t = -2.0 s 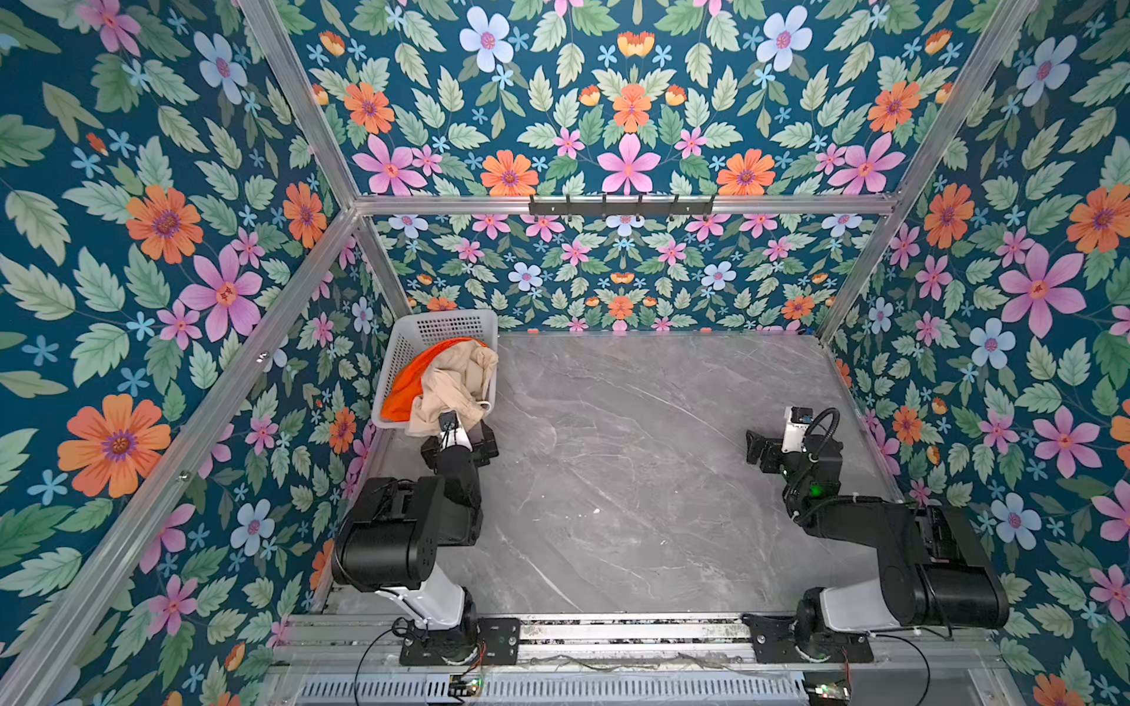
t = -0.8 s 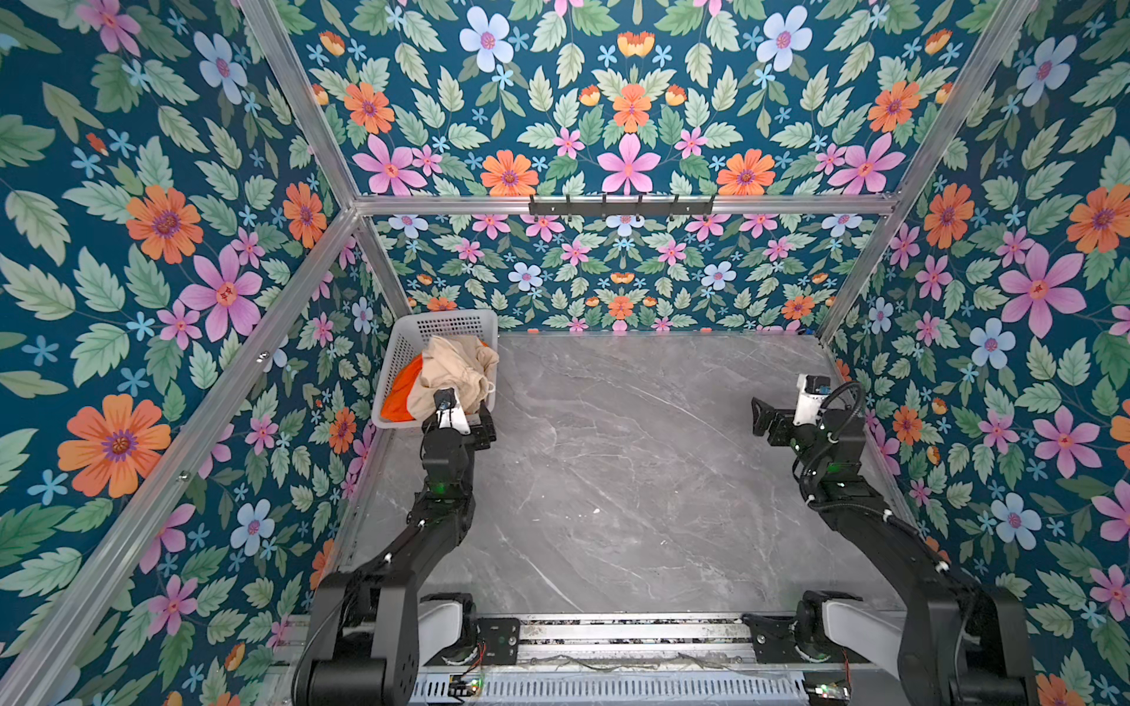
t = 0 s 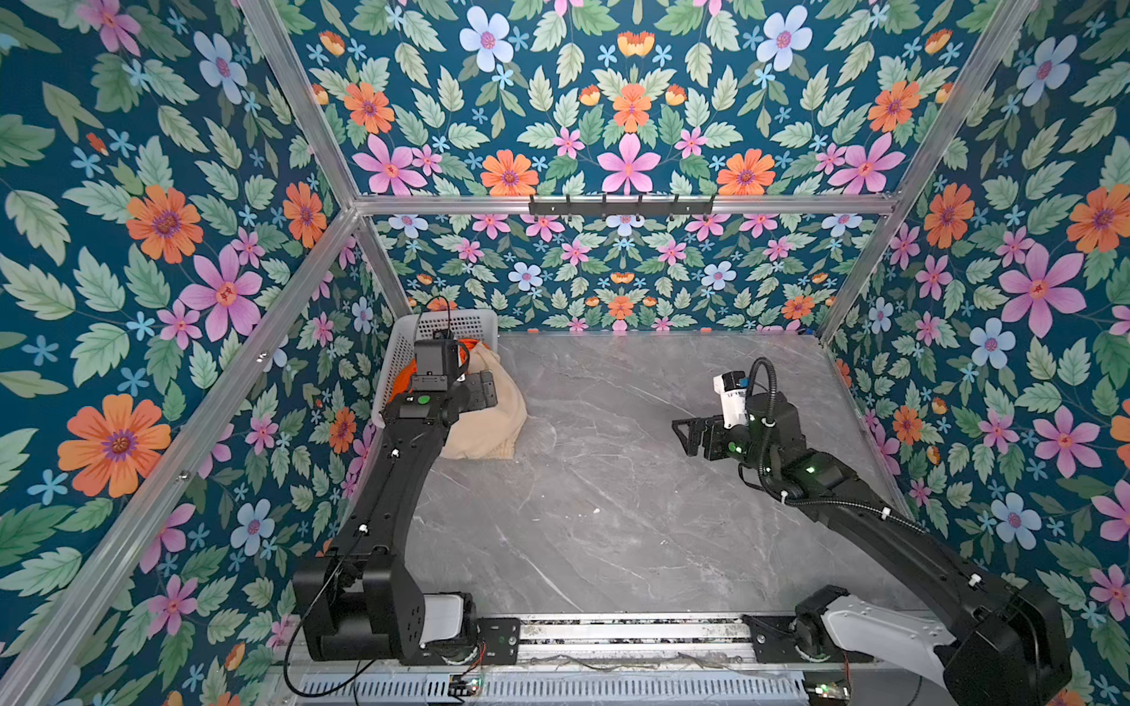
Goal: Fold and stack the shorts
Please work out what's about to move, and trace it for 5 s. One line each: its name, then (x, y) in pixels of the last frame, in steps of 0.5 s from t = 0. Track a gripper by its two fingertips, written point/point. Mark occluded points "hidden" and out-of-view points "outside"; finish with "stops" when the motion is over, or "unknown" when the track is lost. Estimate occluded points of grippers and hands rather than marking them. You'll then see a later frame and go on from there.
beige drawstring shorts: (478, 408) (478, 408) (456, 372) (463, 311) (494, 279) (589, 369) (577, 447) (577, 443) (577, 441) (569, 436) (576, 456)
orange shorts: (429, 374) (429, 374) (436, 372) (441, 367) (442, 360) (431, 351) stops
robot's left gripper: (444, 391)/(487, 384) (441, 417)/(467, 411) (439, 324)/(440, 324) (423, 241)/(423, 241) (476, 207)/(476, 207) (567, 324)/(567, 324) (523, 378)/(556, 373) (467, 423)/(499, 408) (468, 425)/(496, 409) (469, 422)/(498, 408) (442, 392)/(477, 380)
robot's right gripper: (674, 423)/(711, 418) (653, 429)/(688, 423) (646, 416)/(680, 410) (631, 406)/(663, 400) (632, 396)/(665, 391) (674, 394)/(714, 387) (635, 441)/(676, 421) (548, 504)/(579, 477) (548, 497)/(573, 481) (549, 463)/(552, 462) (580, 375)/(582, 375)

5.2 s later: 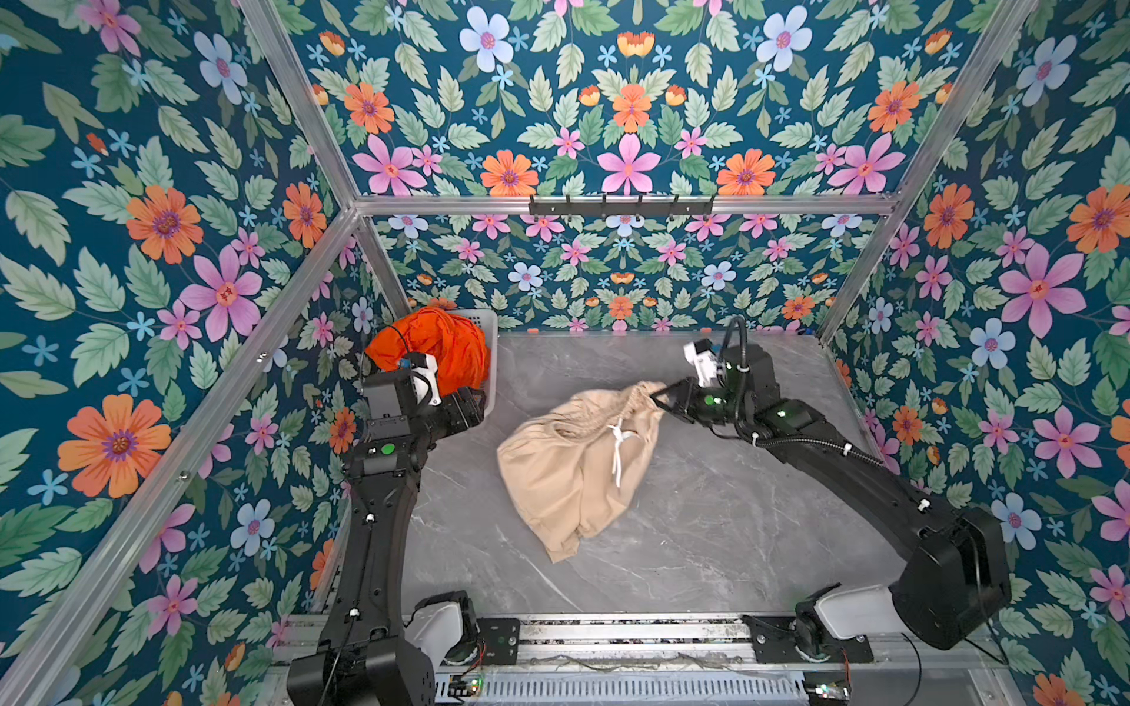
beige drawstring shorts: (579, 464) (608, 463) (634, 462) (616, 442) (584, 411) (588, 430) (633, 451) (646, 455) stops
robot's left gripper: (452, 405)/(484, 393) (527, 434)/(553, 432) (563, 466)/(585, 464) (566, 407)/(566, 407) (474, 311)/(474, 311) (527, 277)/(527, 277) (580, 304)/(600, 312) (550, 420)/(568, 422) (544, 494)/(560, 487) (546, 533)/(562, 522) (551, 561)/(566, 548)
robot's right gripper: (648, 395)/(649, 396) (696, 443)/(698, 445) (698, 445)/(699, 446) (701, 429)/(703, 430) (675, 422)/(676, 421) (688, 429)/(689, 430) (722, 447)/(737, 466) (749, 469)/(780, 486) (746, 469)/(773, 486) (754, 476)/(758, 479) (750, 482)/(753, 485)

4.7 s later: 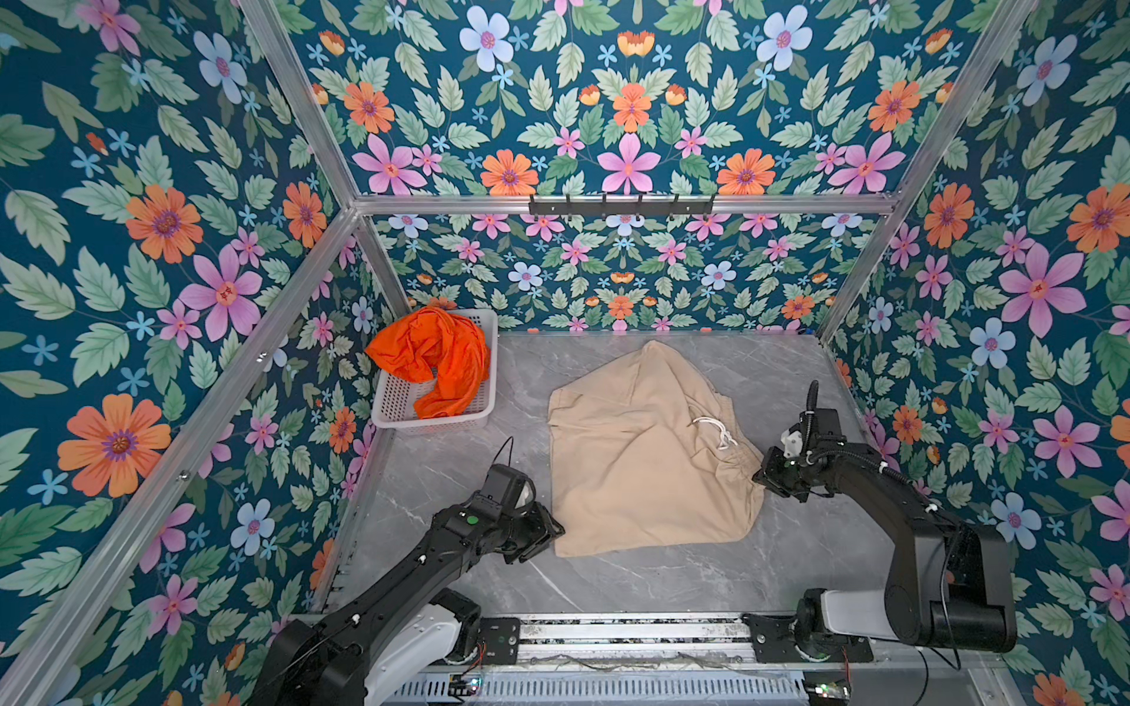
beige drawstring shorts: (648, 455) (647, 457) (646, 457) (652, 443) (646, 420) (630, 391) (618, 354) (618, 339) (602, 319) (593, 301) (609, 361)
robot's left gripper: (550, 544)/(564, 532) (552, 562)/(563, 552) (554, 553)/(563, 543) (557, 530)/(557, 530) (523, 396)/(523, 396) (433, 307)/(433, 307) (411, 247)/(411, 247) (424, 251)/(424, 251) (421, 231)/(421, 231) (420, 203)/(420, 203) (472, 387)/(472, 387)
robot's right gripper: (753, 479)/(758, 482) (748, 483)/(751, 486) (745, 483)/(747, 485) (748, 472)/(749, 473) (779, 380)/(781, 381) (794, 329)/(795, 329) (785, 269)/(786, 269) (784, 270)/(785, 271) (746, 248)/(747, 249) (753, 224)/(754, 224) (727, 387)/(728, 388)

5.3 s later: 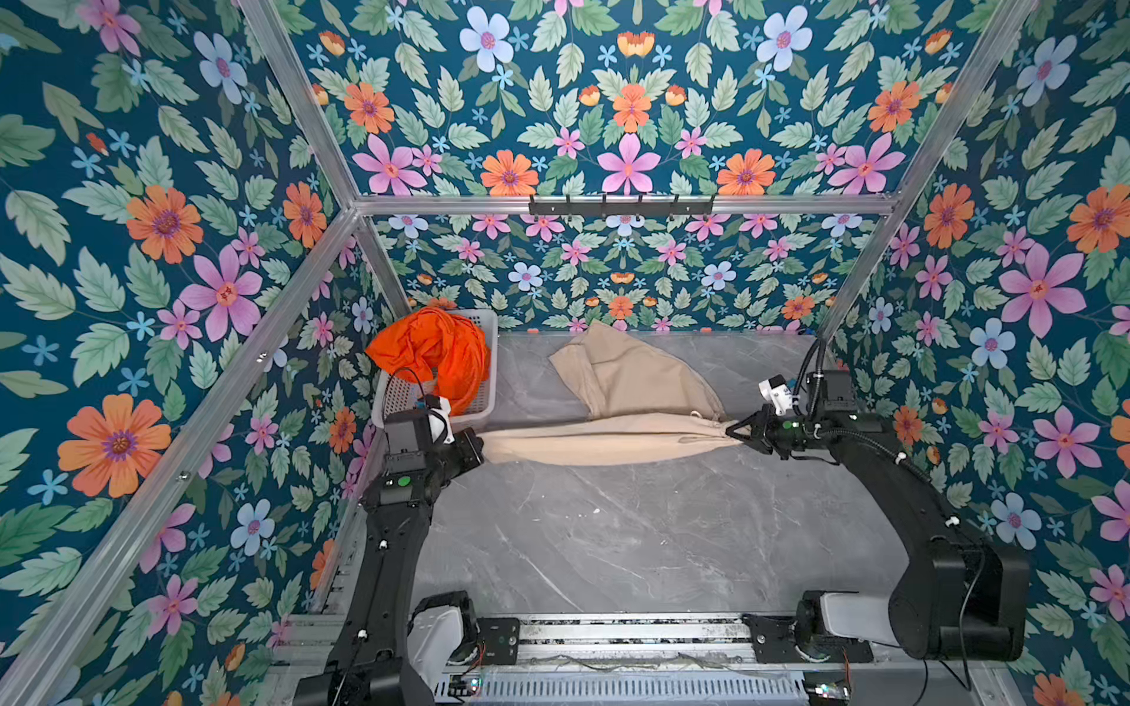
beige drawstring shorts: (621, 408) (626, 442) (630, 468) (630, 468) (659, 471) stops
robot's left gripper: (481, 440)/(481, 440) (487, 512)/(487, 512) (475, 516)/(492, 502) (525, 500)/(539, 491) (536, 511)/(551, 501) (527, 465)/(539, 457) (547, 422)/(559, 415) (548, 394)/(560, 388) (543, 398)/(554, 391) (540, 398)/(551, 391) (533, 390)/(545, 384)
robot's right gripper: (727, 430)/(728, 431) (734, 504)/(740, 510) (746, 480)/(768, 495) (695, 491)/(714, 502) (736, 484)/(755, 498) (710, 465)/(729, 473) (698, 466)/(716, 472) (620, 403)/(642, 398) (597, 388)/(612, 382) (592, 384)/(608, 378) (584, 400)/(585, 400)

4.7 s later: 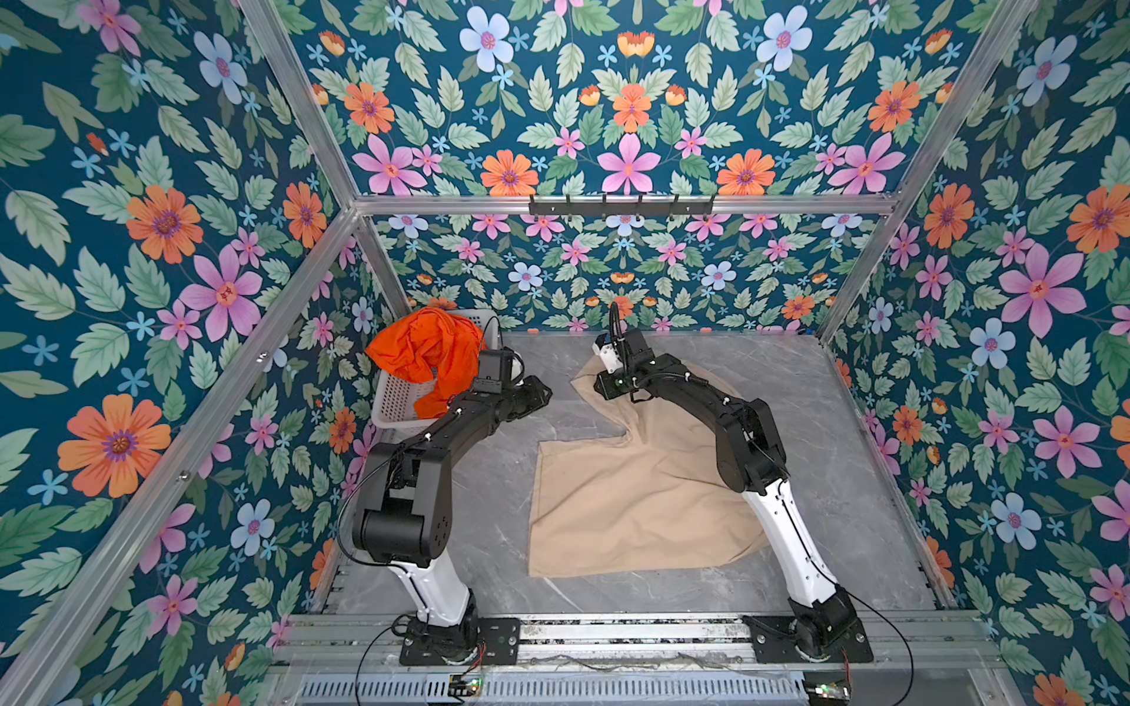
robot's left gripper: (539, 398)/(551, 391) (531, 389)/(543, 383) (532, 391)/(544, 385) (532, 392)/(544, 386) (532, 390)/(543, 384) (532, 392)/(543, 386) (564, 396)/(575, 391) (577, 409)/(587, 405) (569, 400)/(578, 395) (559, 375)/(572, 369) (554, 446)/(568, 441)
robot's right gripper: (595, 386)/(604, 383) (583, 397)/(593, 392) (597, 375)/(613, 370) (596, 380)/(608, 378) (590, 382)/(591, 382) (560, 427)/(572, 418) (637, 398)/(653, 398) (710, 391)/(725, 401) (719, 380)/(733, 391) (716, 360)/(731, 372) (679, 424)/(696, 433)

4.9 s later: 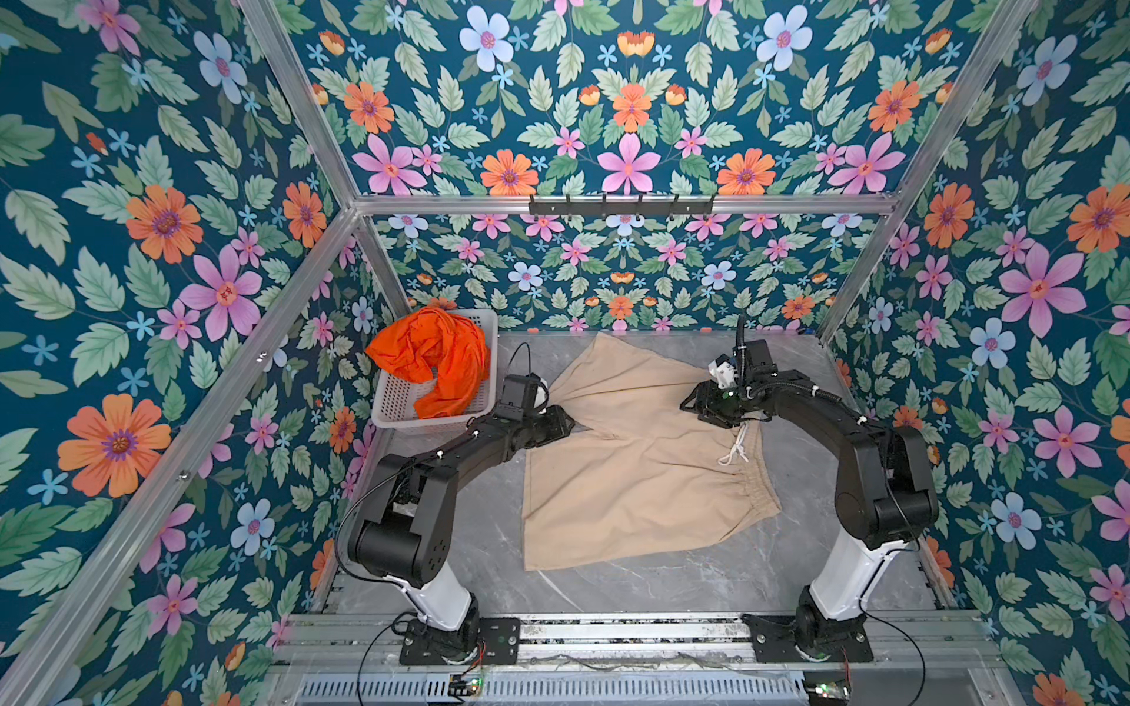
robot's left gripper: (560, 426)/(573, 421) (550, 453)/(563, 447) (538, 438)/(552, 432) (532, 463)/(547, 456) (531, 479)/(545, 471) (524, 514)/(535, 501) (519, 557)/(526, 542) (518, 568)/(527, 552) (522, 562)/(525, 557) (511, 536)/(511, 536) (489, 470)/(489, 470)
robot's right gripper: (683, 405)/(699, 414) (695, 452)/(712, 464) (700, 432)/(718, 443) (770, 480)/(787, 504) (748, 503)/(764, 524) (749, 511)/(753, 517) (746, 511)/(752, 518) (746, 512)/(752, 519) (746, 513)/(752, 519) (750, 516)/(755, 522) (748, 505)/(753, 510)

